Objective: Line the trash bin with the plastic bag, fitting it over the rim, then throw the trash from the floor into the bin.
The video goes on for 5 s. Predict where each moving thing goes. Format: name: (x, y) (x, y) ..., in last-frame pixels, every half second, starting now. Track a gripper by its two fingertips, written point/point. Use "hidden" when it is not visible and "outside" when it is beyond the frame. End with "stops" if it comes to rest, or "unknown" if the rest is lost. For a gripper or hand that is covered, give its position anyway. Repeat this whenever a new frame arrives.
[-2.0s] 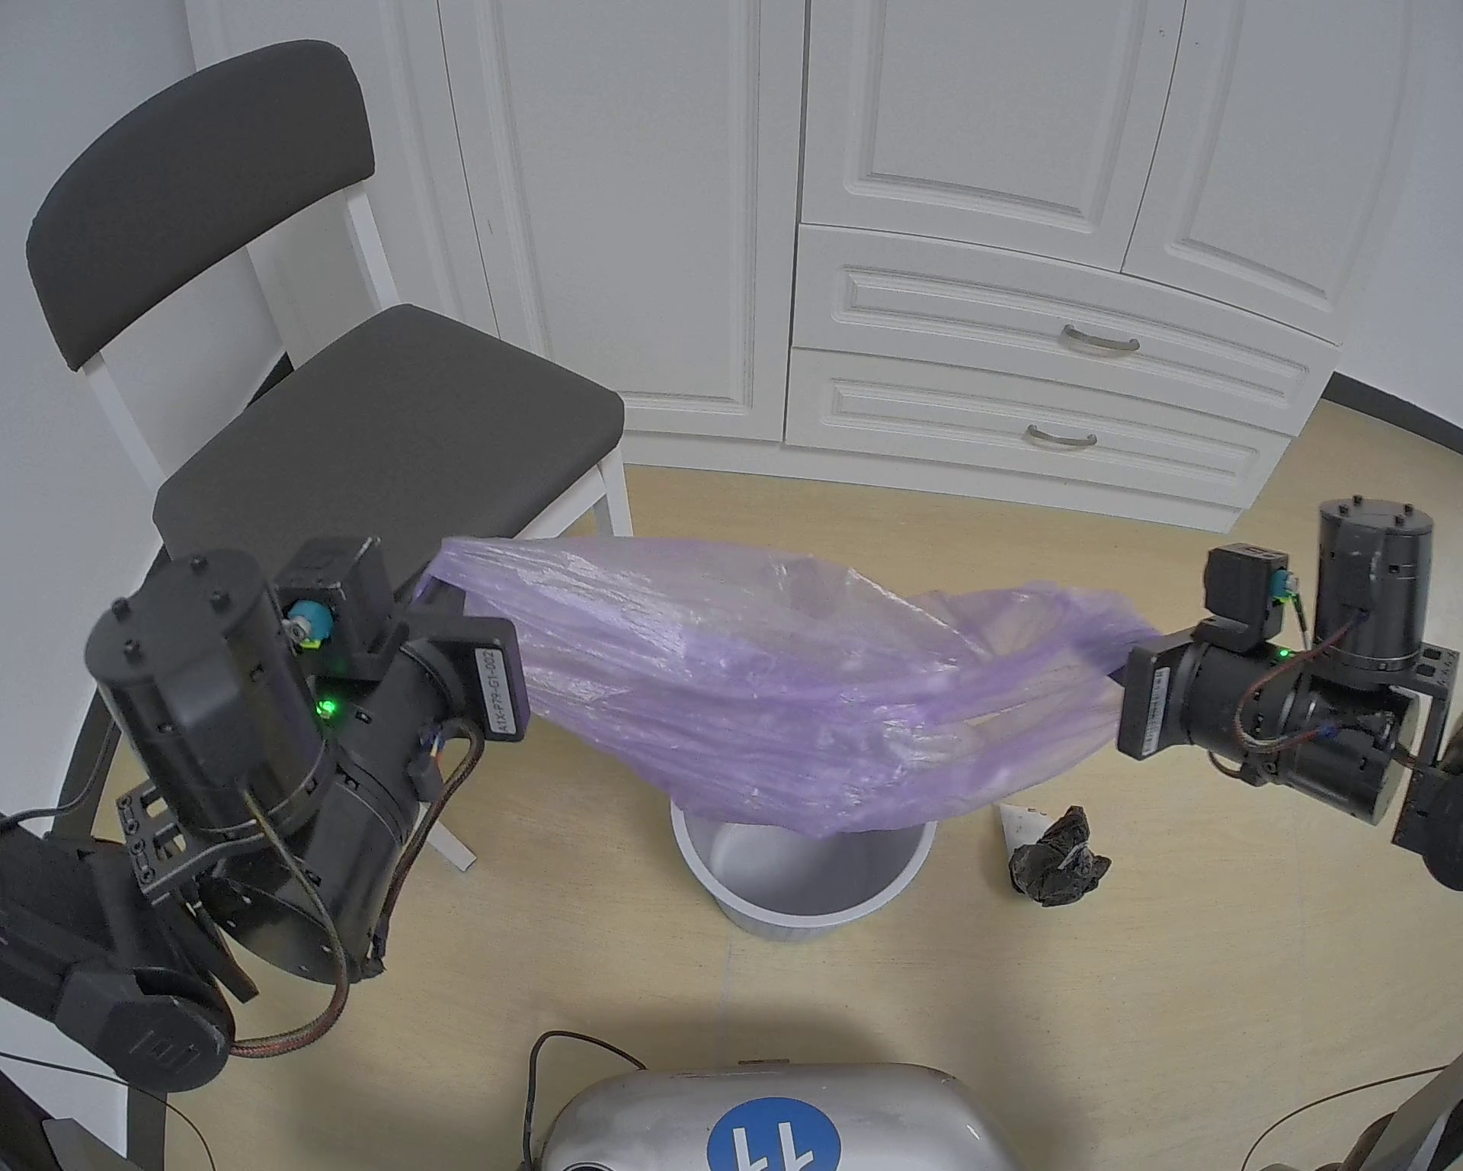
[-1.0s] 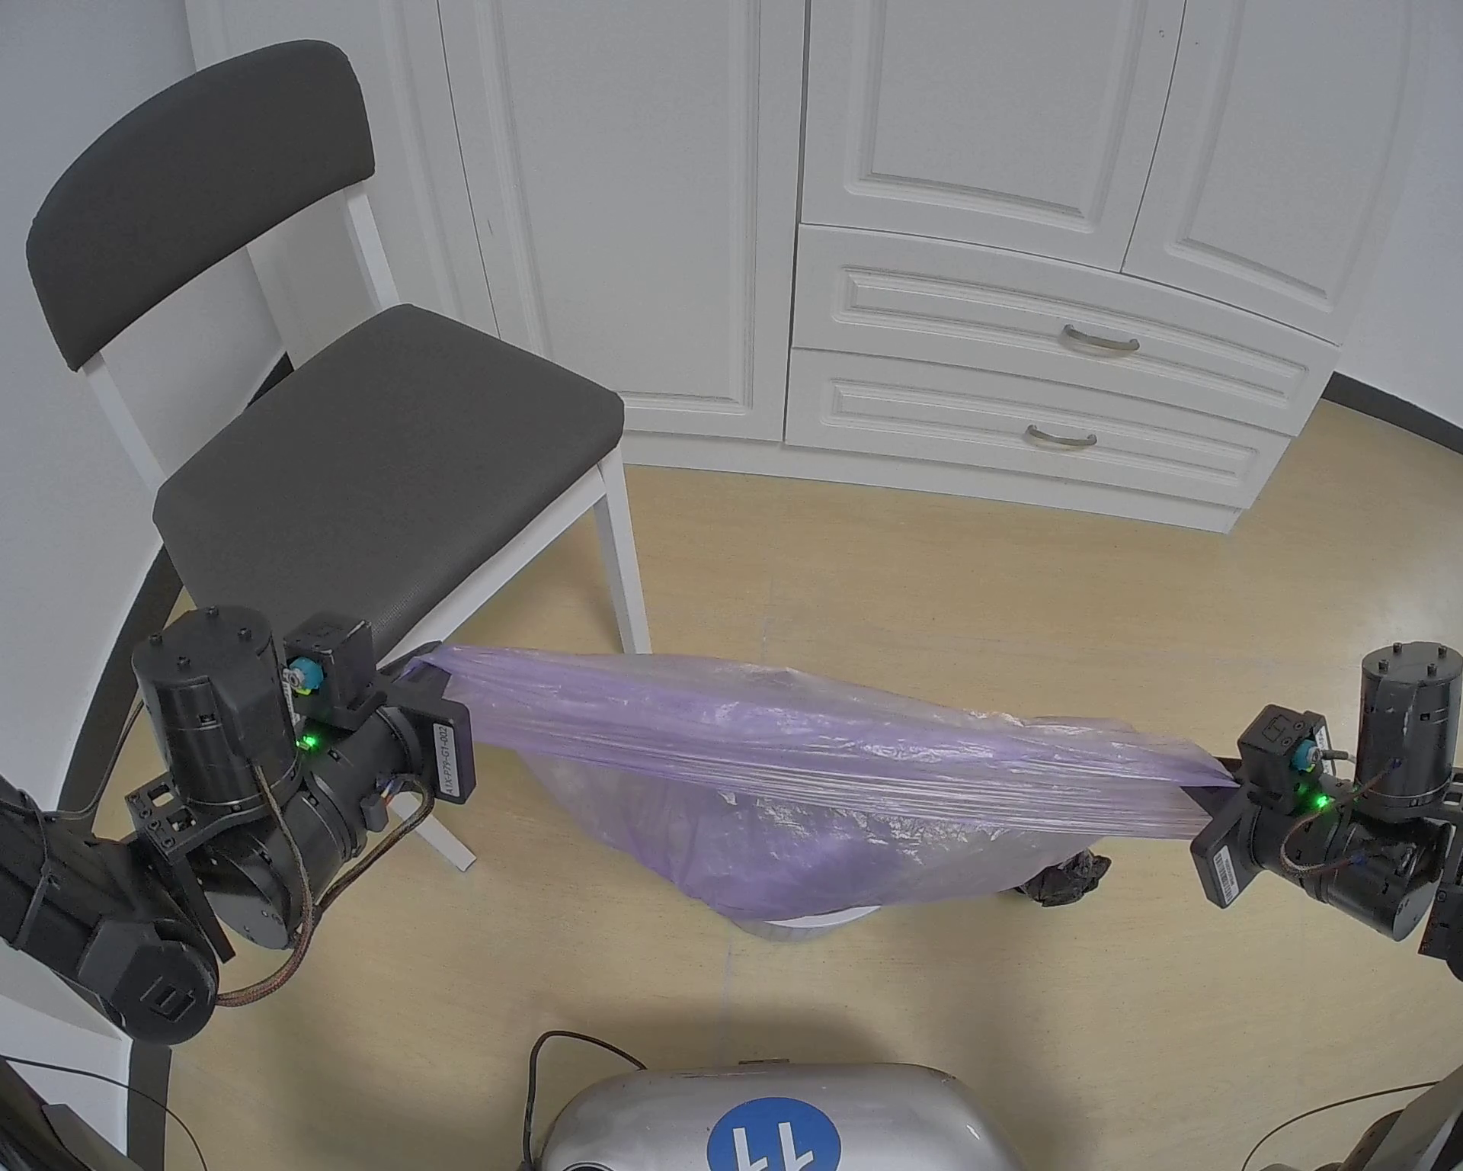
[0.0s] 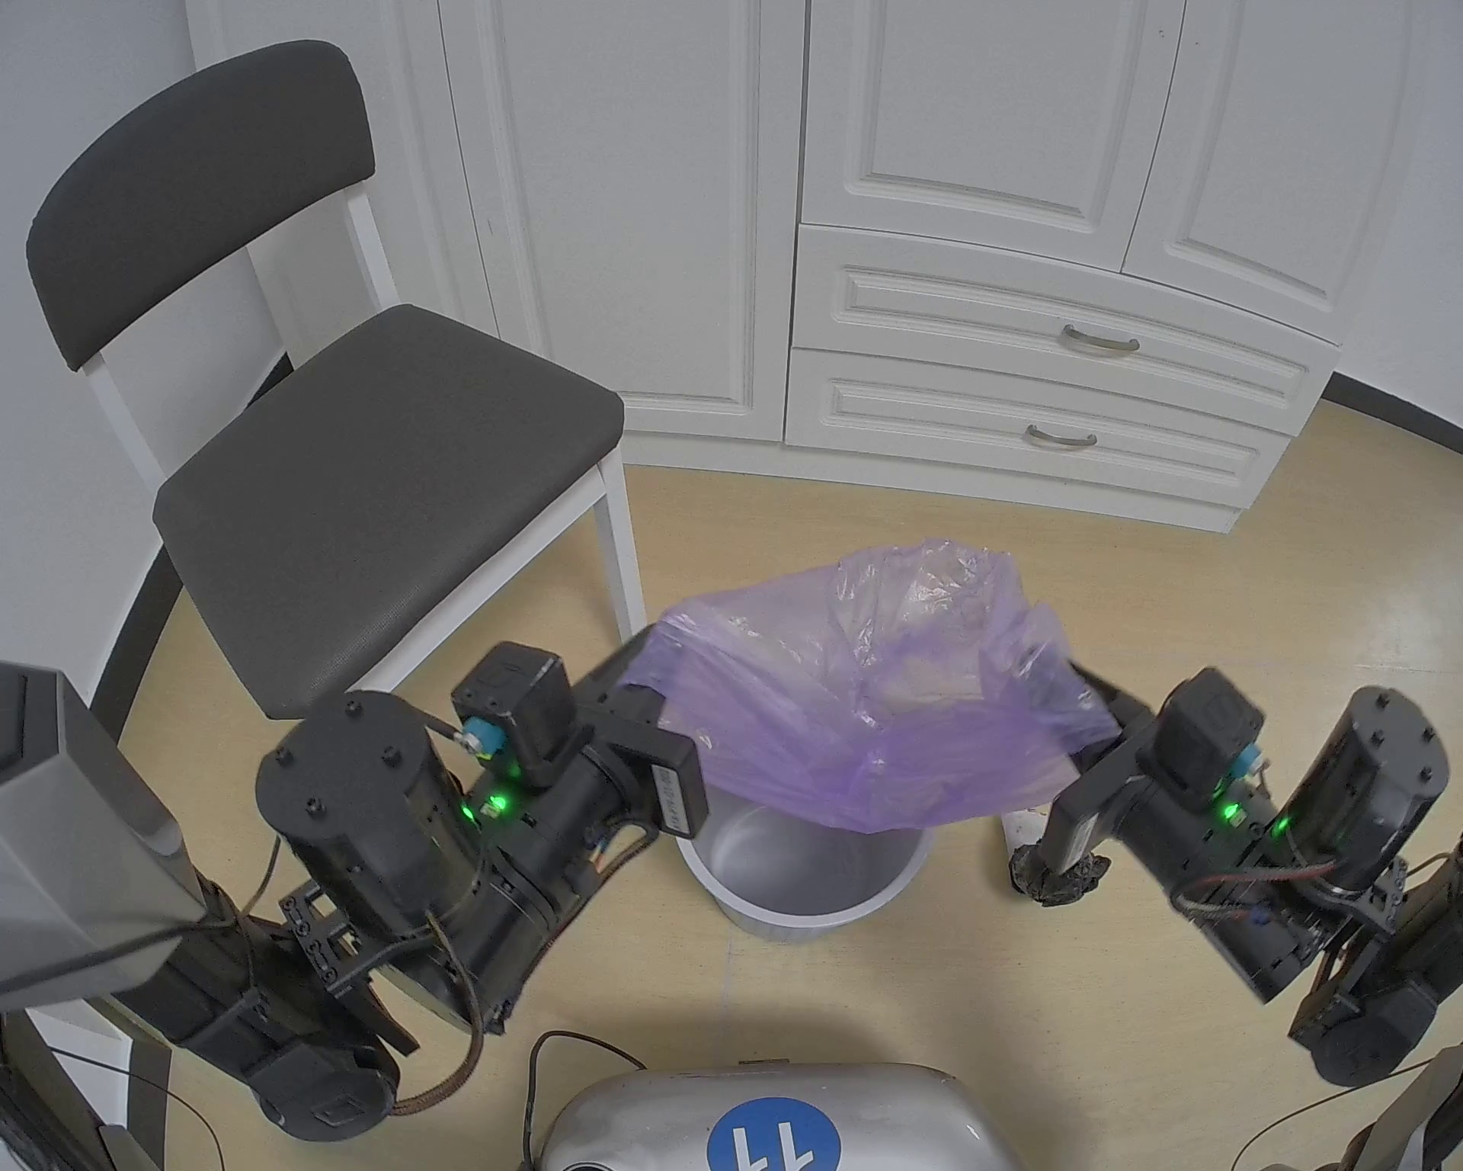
purple plastic bag: (864, 691) (843, 755) (823, 819) (833, 819) (858, 811) (868, 816) (862, 825) (854, 820) (845, 816) (832, 810) (817, 804)
robot's left gripper: (663, 635)/(672, 637) (751, 694)/(761, 696) (778, 716)/(786, 717) (844, 734)/(852, 734) (854, 697)/(861, 696) (802, 712)/(809, 712) (806, 754)/(812, 753) (778, 727)/(784, 725) (711, 735)/(717, 734) (586, 745)/(592, 746) (543, 767)/(549, 768)
robot's right gripper: (1028, 666)/(1035, 661) (926, 805)/(933, 800) (904, 808)/(910, 803) (930, 791)/(936, 787) (988, 738)/(994, 736) (975, 745)/(980, 743) (958, 735)/(963, 733) (948, 699)/(953, 698) (963, 704)/(968, 702) (1009, 736)/(1014, 734) (1046, 765)/(1051, 763)

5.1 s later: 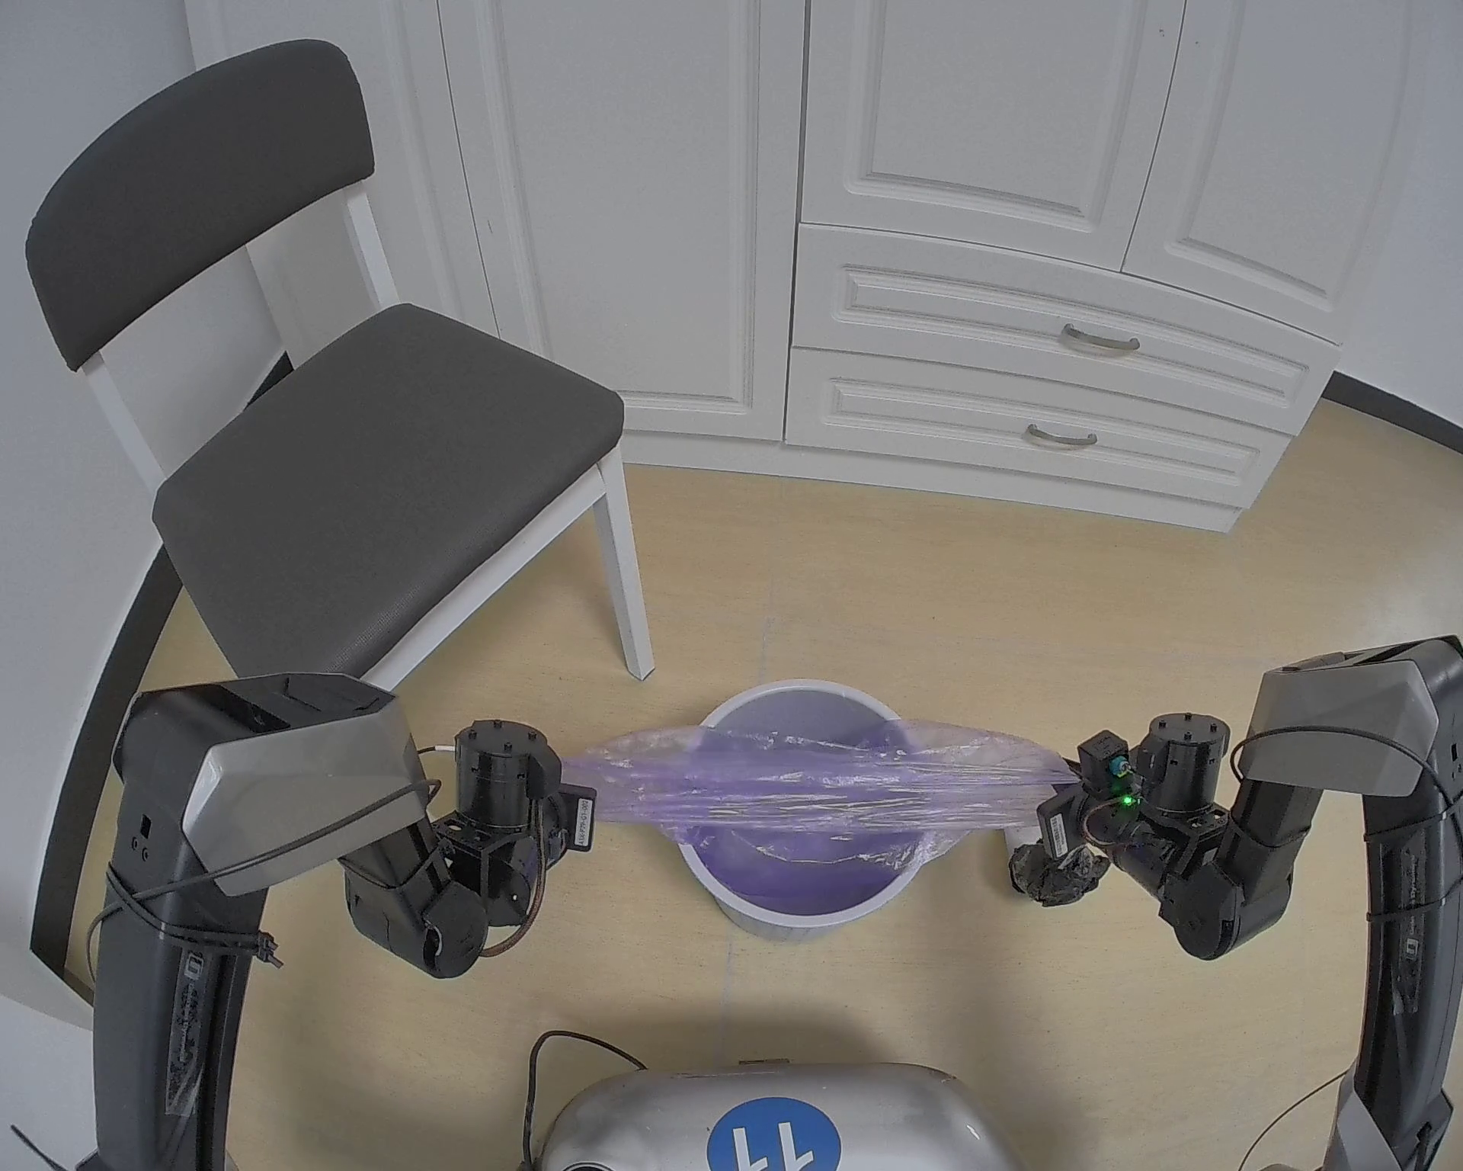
purple plastic bag: (814, 803) (826, 810) (836, 822) (846, 839) (841, 853) (860, 848) (869, 836) (857, 848) (847, 862) (848, 859) (839, 851)
robot's left gripper: (541, 768)/(546, 769) (550, 764)/(556, 765) (582, 789)/(588, 789) (574, 848)/(580, 850) (585, 869)/(590, 871) (619, 833)/(625, 835) (640, 776)/(646, 776) (605, 828)/(611, 829) (598, 859)/(604, 860) (606, 852)/(612, 853) (598, 815)/(603, 816)
robot's right gripper: (1049, 767)/(1054, 765) (1052, 767)/(1056, 764) (1069, 799)/(1074, 796) (1092, 850)/(1096, 845) (1089, 875)/(1092, 870) (1080, 872)/(1083, 868) (1106, 839)/(1110, 835) (1091, 877)/(1094, 873) (1072, 909)/(1075, 904) (1072, 899)/(1076, 895) (1067, 860)/(1070, 856)

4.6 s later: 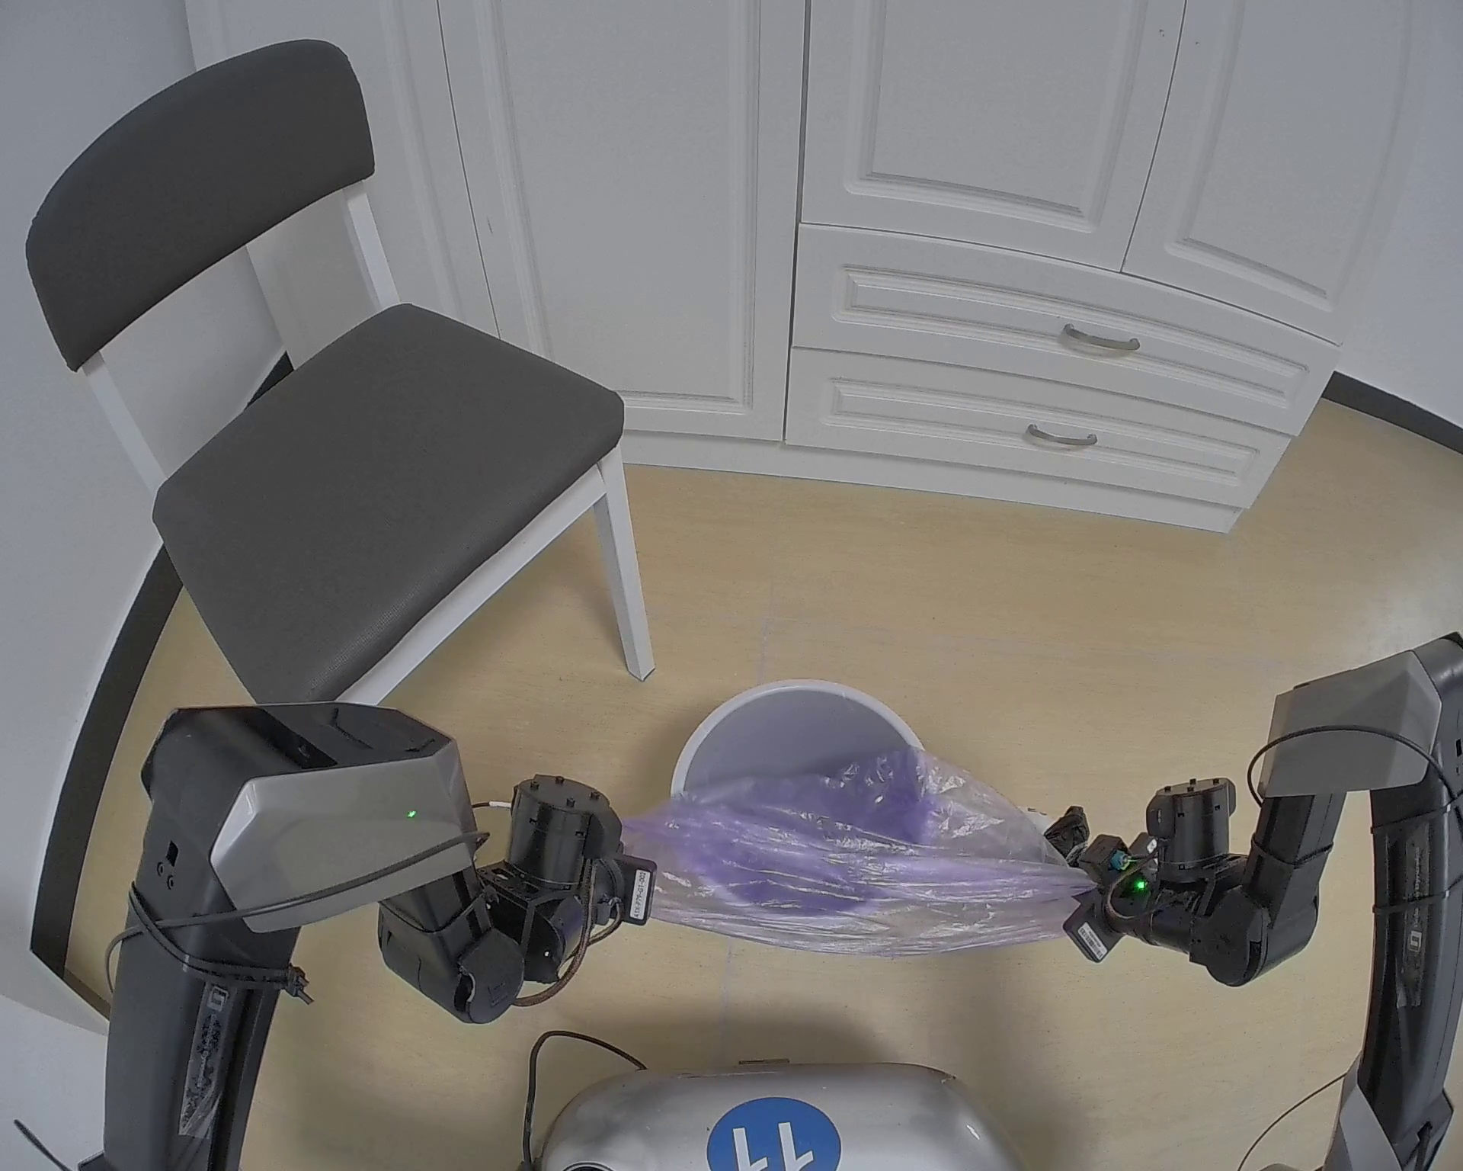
purple plastic bag: (848, 858) (837, 849) (825, 841) (819, 849) (824, 855) (826, 845) (827, 833) (827, 835) (826, 841) stops
robot's left gripper: (610, 844)/(616, 845) (596, 810)/(602, 811) (591, 834)/(597, 835) (580, 833)/(586, 833) (578, 828)/(584, 829) (574, 820)/(579, 821) (569, 801)/(575, 801) (566, 805)/(572, 805) (568, 802)/(574, 802) (583, 796)/(589, 797) (563, 788)/(633, 792)
robot's right gripper: (1072, 889)/(1075, 885) (1063, 853)/(1066, 849) (1042, 819)/(1046, 815) (1008, 858)/(1073, 785) (1008, 877)/(1060, 798) (1026, 870)/(1054, 809) (1052, 849)/(1074, 800) (1071, 835)/(1084, 799) (1059, 804)/(1081, 769) (964, 755)/(1049, 709) (881, 834)/(973, 758)

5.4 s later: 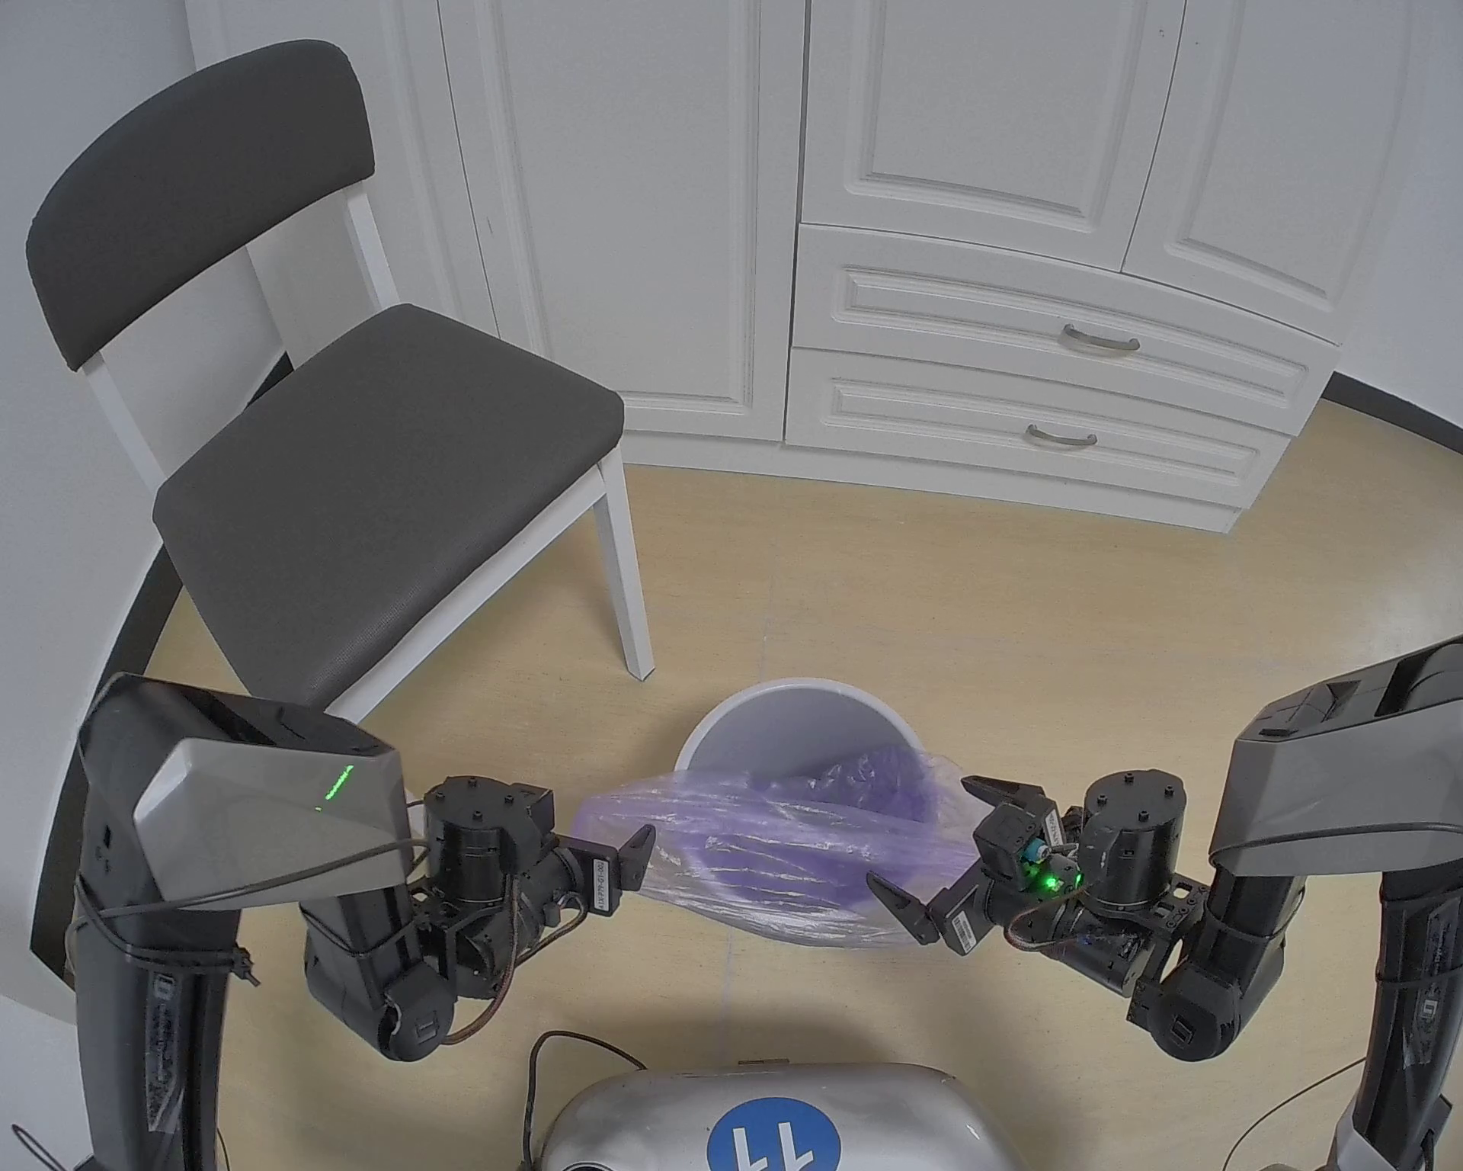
purple plastic bag: (821, 849) (820, 849) (819, 850) (818, 851) (818, 851) (817, 844) (815, 828) (813, 812) (810, 794) (805, 773) (804, 773)
robot's left gripper: (540, 806)/(647, 829) (515, 771)/(633, 804) (447, 677)/(580, 717) (356, 603)/(491, 636) (267, 549)/(386, 574) (248, 537)/(365, 557) (252, 543)/(369, 563) (255, 546)/(371, 566) (258, 548)/(375, 568) (267, 550)/(383, 570) (271, 556)/(387, 577)
robot's right gripper: (876, 876)/(966, 787) (865, 911)/(950, 815) (808, 836)/(896, 731) (818, 900)/(866, 779) (795, 843)/(841, 726) (791, 865)/(830, 751) (815, 851)/(856, 743) (825, 757)/(827, 751) (797, 582)/(800, 577) (820, 579)/(824, 575) (809, 584)/(824, 570)

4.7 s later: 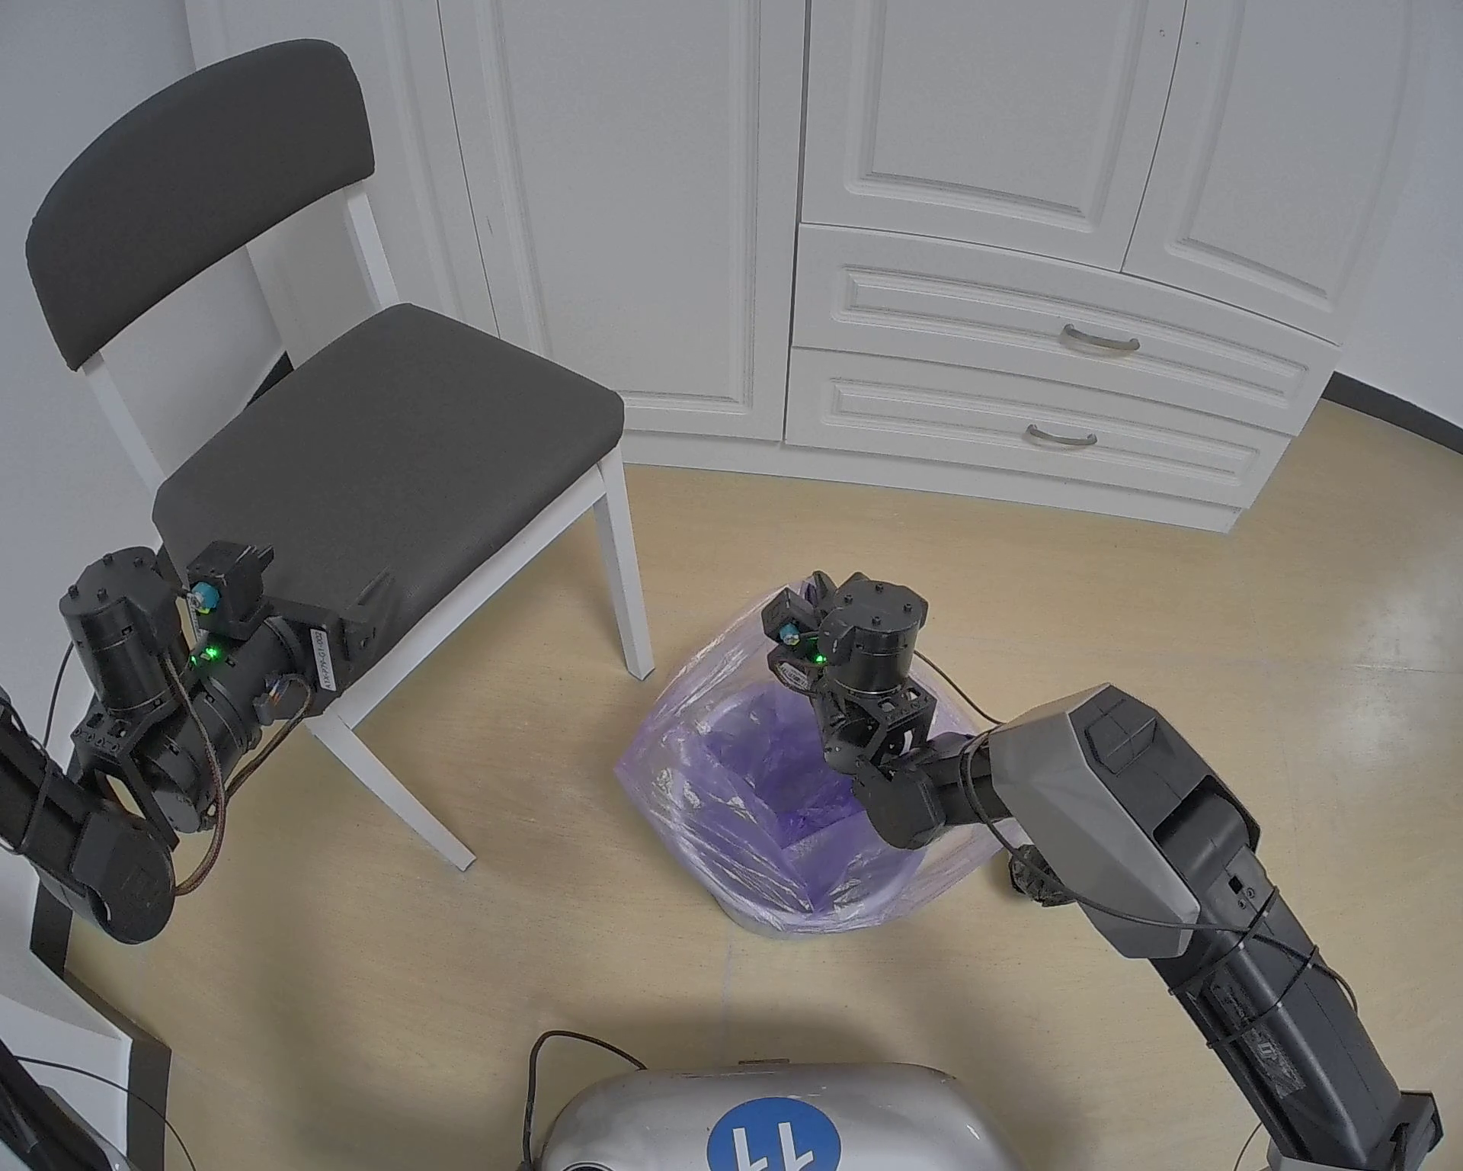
robot's left gripper: (269, 554)/(385, 574) (272, 560)/(387, 582) (294, 549)/(413, 580) (435, 616)/(569, 675) (489, 603)/(628, 659) (603, 619)/(734, 652) (616, 713)/(732, 726) (589, 696)/(696, 698) (554, 676)/(657, 672) (563, 686)/(662, 681) (556, 704)/(651, 697)
robot's right gripper: (817, 581)/(820, 577) (774, 589)/(839, 525) (805, 647)/(871, 546) (877, 624)/(995, 543) (929, 603)/(1058, 568) (920, 685)/(1030, 646) (881, 716)/(982, 684) (907, 716)/(1001, 691) (909, 671)/(1003, 663) (910, 664)/(1001, 664) (902, 677)/(988, 683)

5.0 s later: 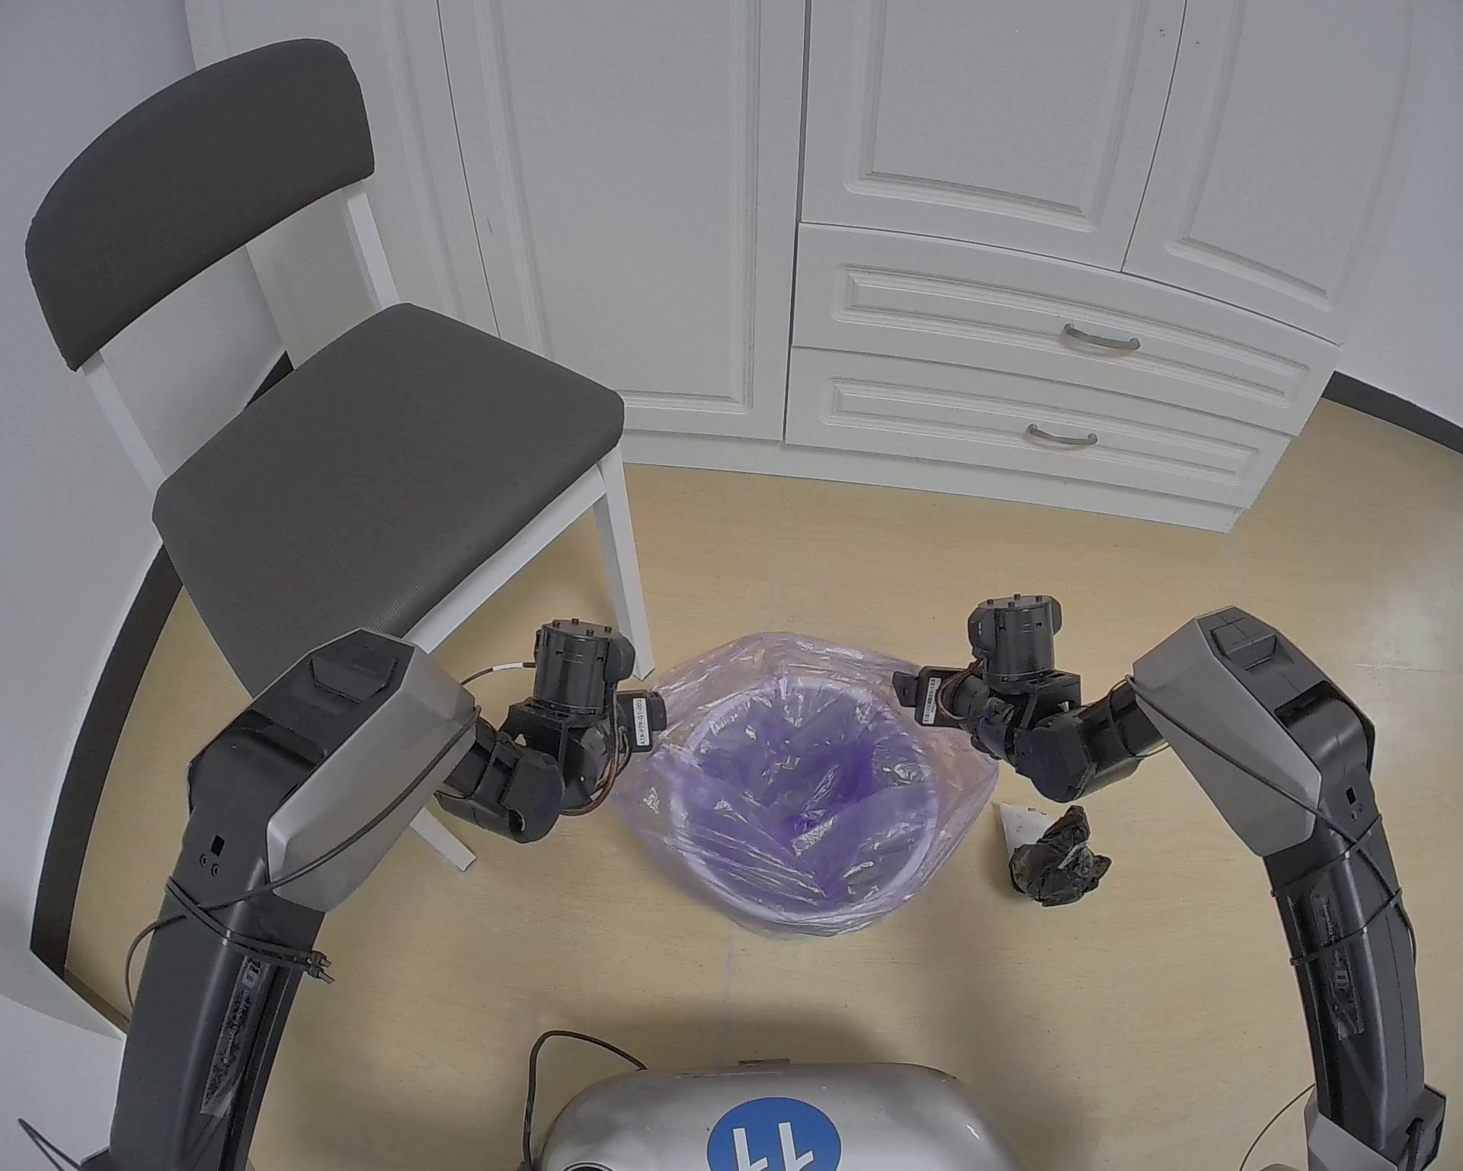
purple plastic bag: (807, 778) (806, 779) (805, 781) (804, 785) (803, 796) (801, 807) (800, 811) (803, 811) (806, 812) (800, 809) (784, 788)
robot's left gripper: (556, 704)/(651, 697) (546, 733)/(640, 727) (531, 687)/(633, 680) (539, 693)/(645, 696) (538, 724)/(637, 727) (538, 765)/(631, 769) (520, 733)/(617, 736) (547, 757)/(654, 777) (572, 814)/(671, 837) (565, 800)/(660, 815) (547, 782)/(641, 788)
robot's right gripper: (902, 677)/(988, 683) (905, 681)/(990, 692) (901, 652)/(993, 662) (931, 692)/(1024, 686) (954, 708)/(1040, 704) (943, 750)/(1026, 746) (946, 727)/(1032, 724) (968, 751)/(1055, 728) (976, 777)/(1061, 752) (956, 808)/(1039, 783) (900, 786)/(987, 778)

